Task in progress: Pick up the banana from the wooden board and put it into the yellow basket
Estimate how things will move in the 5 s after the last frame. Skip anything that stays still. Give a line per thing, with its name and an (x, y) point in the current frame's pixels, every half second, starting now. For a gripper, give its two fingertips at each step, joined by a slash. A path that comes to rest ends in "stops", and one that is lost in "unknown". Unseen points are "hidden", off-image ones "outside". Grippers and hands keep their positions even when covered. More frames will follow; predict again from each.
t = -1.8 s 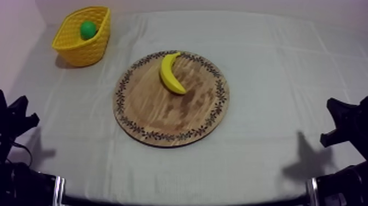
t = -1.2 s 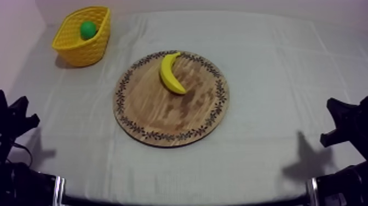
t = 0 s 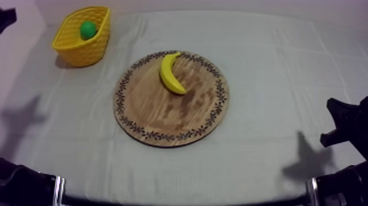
robot's left gripper: (12, 20)/(12, 20) outside outside (133, 5)/(133, 5) (129, 16)/(149, 17) (124, 28)/(156, 31) (132, 54)/(162, 60) (145, 68)/(173, 74) (150, 70)/(176, 75) (155, 70)/(176, 75) (157, 71)/(173, 75)

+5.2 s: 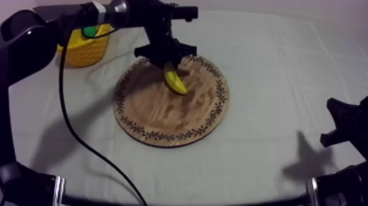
yellow banana: (172, 73) (166, 59) (125, 21) (89, 11) (53, 1) (72, 8) (81, 17) (82, 18) (87, 35) stops
green ball: (88, 30) (88, 30) (88, 30) (88, 30) (88, 30) (88, 30) (88, 30) (88, 30) (79, 36) (78, 39) (79, 39)
robot's left gripper: (158, 66)/(172, 69) (152, 52)/(165, 54) (112, 21)/(125, 20) (54, 11)/(67, 9) outside (62, 0)/outside (72, 11)/(82, 11) (74, 12)/(84, 12) (63, 13)/(85, 12) (56, 0)/outside outside

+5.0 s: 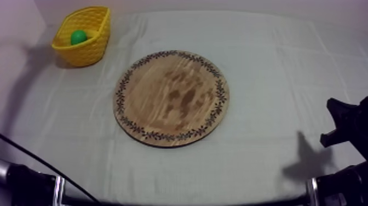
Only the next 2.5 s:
robot's left gripper: outside outside outside (6, 69)/(6, 69) (25, 101)/(25, 101) (30, 105)/(30, 105)

